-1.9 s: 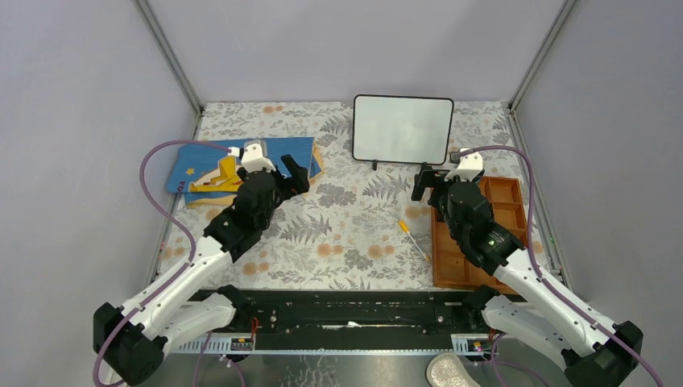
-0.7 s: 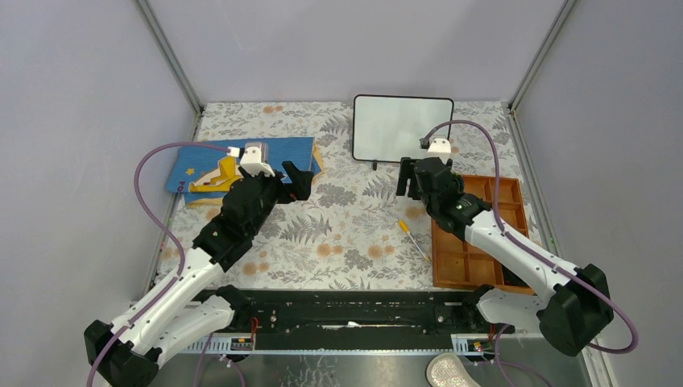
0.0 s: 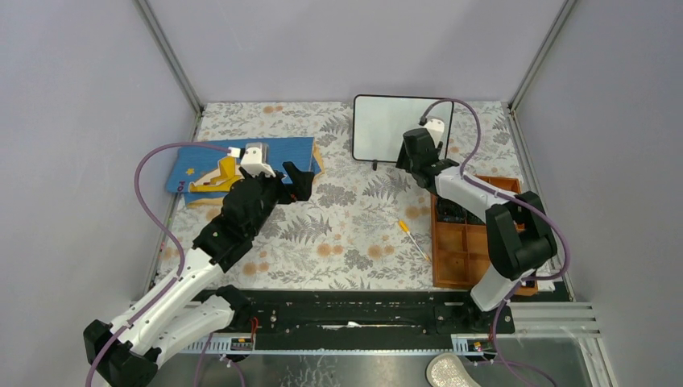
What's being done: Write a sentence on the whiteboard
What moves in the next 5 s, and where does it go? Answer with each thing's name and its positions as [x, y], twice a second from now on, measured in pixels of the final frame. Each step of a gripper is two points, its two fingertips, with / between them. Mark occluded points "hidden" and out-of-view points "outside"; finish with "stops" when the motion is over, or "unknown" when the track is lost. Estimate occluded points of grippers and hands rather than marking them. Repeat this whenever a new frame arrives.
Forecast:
black-framed whiteboard: [402, 129] [402, 129] [402, 129] [402, 129] [402, 129] [402, 130] [396, 137] [385, 150] [375, 162] [368, 169] [366, 170]
robot's right gripper: [403, 159]/[421, 163] [368, 159]/[387, 161] [368, 163]/[384, 165] [370, 164]/[381, 165] [372, 166]/[379, 166] [374, 166]/[378, 166] [370, 177]/[374, 177] [360, 194]/[364, 194] [350, 207]/[353, 206] [342, 211]/[346, 211] [334, 214]/[351, 212]

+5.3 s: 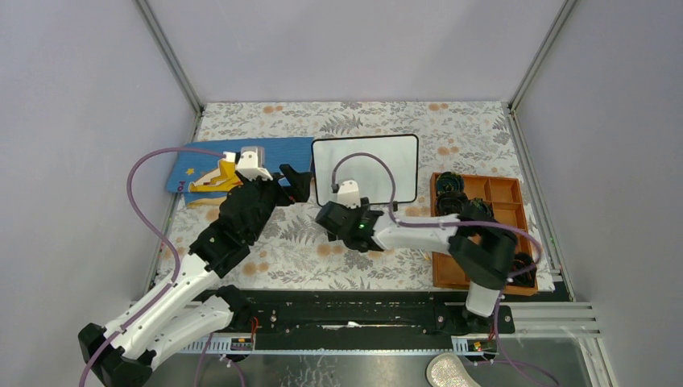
white marker pen: [416, 243] [416, 243] [416, 243] [413, 243] [403, 244] [404, 243] [403, 244] [401, 244] [401, 246] [404, 246] [404, 237]
robot's right gripper: [336, 226]/[361, 222] [389, 219]/[414, 218] [396, 225]/[419, 225] [397, 233]/[411, 234] [396, 237]/[412, 238] [400, 244]/[415, 243] [397, 242]/[410, 241] [398, 242]/[405, 241] [401, 241]/[401, 241] [405, 241]/[405, 241] [406, 233]/[406, 233]

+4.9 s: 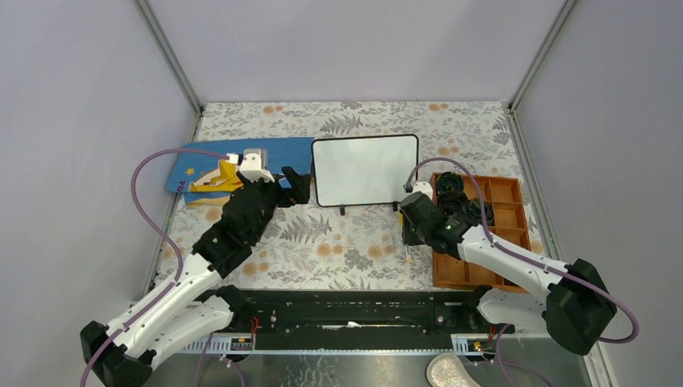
white marker pen: [406, 241] [399, 229] [374, 226] [365, 224] [364, 224] [363, 224] [362, 225] [362, 226] [357, 225] stops
yellow marker cap: [401, 219] [393, 206] [365, 202] [355, 199] [354, 198] [353, 198] [353, 198] [353, 199] [347, 199] [340, 196] [340, 198]
robot's left gripper: [281, 175]/[311, 174] [290, 173]/[319, 172] [334, 187]/[350, 199] [351, 196]/[360, 208] [358, 198]/[362, 202] [359, 197]/[362, 201] [359, 198]/[362, 201] [360, 201]/[360, 201] [353, 200]/[353, 200] [348, 198]/[348, 198] [346, 198]/[346, 198]
robot's right gripper: [405, 234]/[405, 234] [397, 222]/[397, 222] [371, 219]/[371, 219] [362, 217]/[362, 217] [360, 217]/[360, 217] [360, 217]/[360, 217] [359, 217]/[359, 217] [359, 218]/[359, 218] [350, 217]/[358, 205] [343, 216]/[344, 210] [345, 216]/[345, 216]

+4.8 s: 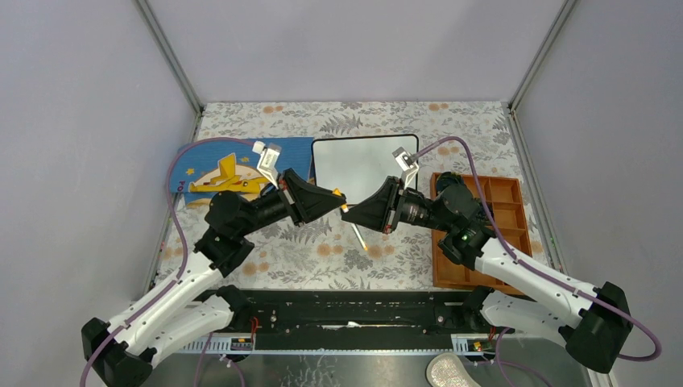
white marker pen: [353, 223] [357, 227] [360, 232] [364, 237] [383, 229] [396, 225] [398, 227] [398, 228] [398, 228] [385, 229] [365, 228]
yellow marker cap: [339, 196] [342, 200] [339, 197] [327, 184] hidden hidden hidden hidden [314, 234] stops
robot's left gripper: [346, 196]/[346, 196] [348, 201]/[348, 201] [348, 201]/[348, 201] [332, 182]/[332, 182] [312, 204]/[312, 204] [311, 229]/[311, 229] [313, 234]/[315, 233] [312, 234]/[317, 233] [308, 231]/[323, 229] [315, 193]/[335, 194] [342, 204]/[350, 216]
robot's right gripper: [343, 214]/[343, 214] [348, 219]/[348, 219] [351, 219]/[351, 219] [355, 230]/[355, 230] [386, 215]/[386, 215] [391, 219]/[391, 219] [394, 219]/[394, 219] [394, 219]/[394, 219] [394, 219]/[394, 219] [382, 221]/[382, 221] [354, 220]/[354, 219]

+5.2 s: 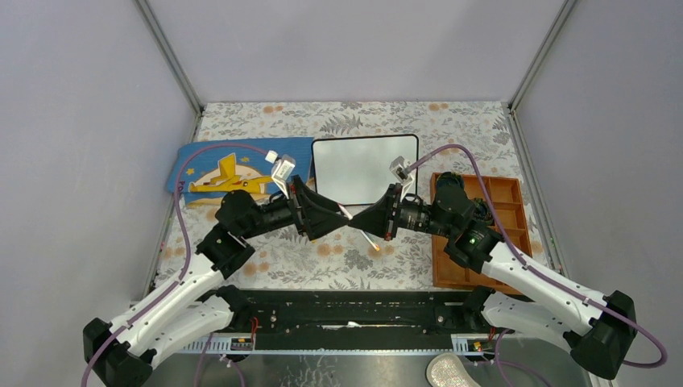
white marker pen: [359, 228] [357, 229] [357, 226] [355, 207] [341, 180] [331, 167] stops
robot's left gripper: [344, 207]/[350, 219] [349, 213]/[350, 216] [350, 214]/[350, 214] [340, 196]/[340, 196] [316, 163]/[316, 163] [305, 158]/[305, 158] stops
robot's right gripper: [350, 220]/[350, 220] [348, 225]/[348, 225] [348, 225]/[348, 225] [349, 222]/[355, 204] [348, 186]/[353, 176] [335, 169]/[336, 164] [328, 166]/[329, 163] stops

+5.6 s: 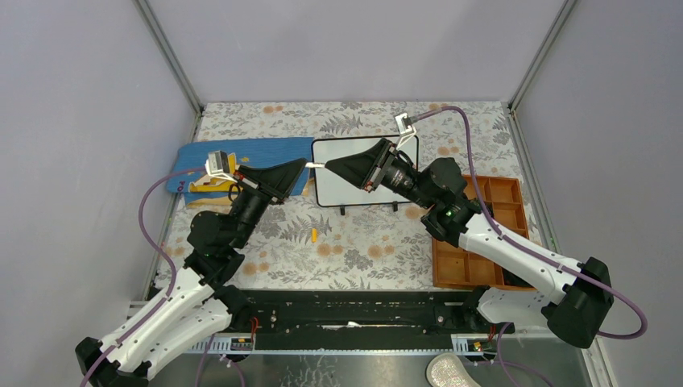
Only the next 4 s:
white marker pen: [330, 167] [330, 167] [336, 166] [376, 171] [417, 179] [413, 184] [401, 186] [401, 189] [412, 192]
robot's left gripper: [305, 158]/[305, 158] [305, 158]/[305, 158] [302, 165]/[300, 160] [268, 160]/[288, 159] [285, 171]/[315, 173] [289, 172]/[319, 170] [289, 166]/[310, 161] [324, 182]/[341, 188] [332, 202]/[348, 204]
robot's right gripper: [326, 163]/[328, 162] [326, 162]/[327, 162] [330, 162]/[331, 161] [385, 169]/[387, 168] [415, 177]/[418, 176] [406, 180]/[409, 180] [395, 181]/[398, 181] [394, 185]/[397, 184] [410, 189]/[412, 188]

